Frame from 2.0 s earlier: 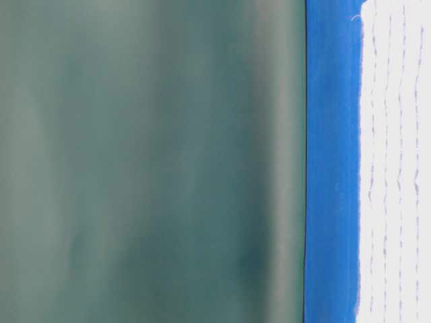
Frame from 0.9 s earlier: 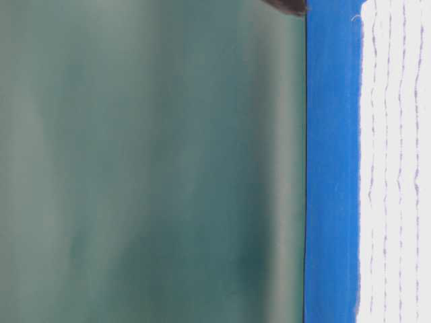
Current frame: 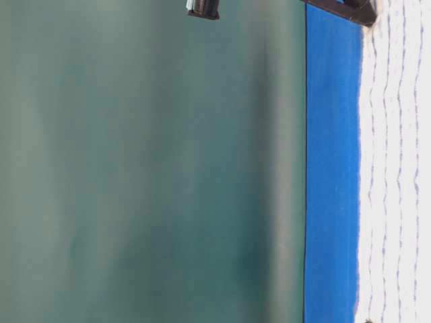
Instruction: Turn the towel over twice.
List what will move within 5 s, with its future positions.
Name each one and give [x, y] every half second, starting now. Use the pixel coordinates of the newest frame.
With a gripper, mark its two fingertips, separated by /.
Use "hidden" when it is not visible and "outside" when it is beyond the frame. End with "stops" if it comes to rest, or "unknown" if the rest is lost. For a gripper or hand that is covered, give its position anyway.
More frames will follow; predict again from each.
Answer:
white towel with blue stripes: [397, 163] [395, 162] [348, 165] [307, 168] [300, 164] [293, 160] [346, 159] [385, 161] [393, 162] stops
right gripper: [370, 24]/[374, 19] [362, 24]/[366, 20] [280, 38]/[284, 34] [213, 49]/[216, 46] outside outside outside outside outside outside outside
left gripper: [368, 321]/[371, 322] outside outside [200, 291]/[204, 295] outside outside outside outside outside outside outside

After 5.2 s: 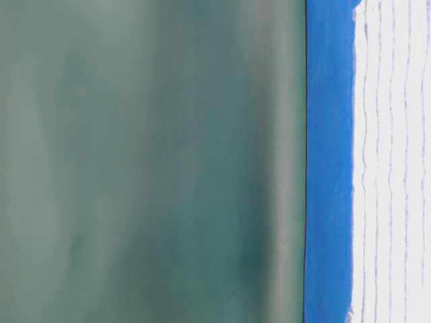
white towel with blue stripes: [394, 163] [394, 163] [394, 163] [394, 163] [394, 163] [394, 163] [388, 164] [354, 169] [296, 169] [256, 166] [252, 165]
right gripper: outside outside outside outside [340, 12]/[346, 5] [364, 20]/[368, 15] [355, 25]/[359, 20] [296, 30]/[299, 25] [213, 41]/[217, 37] [171, 32]/[175, 27] [158, 13]/[162, 9]
left gripper: outside outside outside outside outside [361, 319]/[366, 322] [348, 315]/[354, 320] [281, 301]/[286, 305] [209, 289]/[213, 293] [178, 297]/[184, 301] [171, 312]/[177, 315]

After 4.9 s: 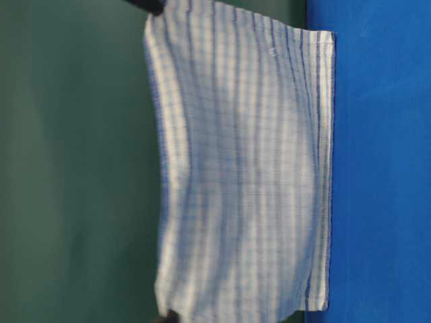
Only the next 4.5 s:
white towel with blue stripes: [240, 166] [302, 165] [364, 165] [390, 165] stops

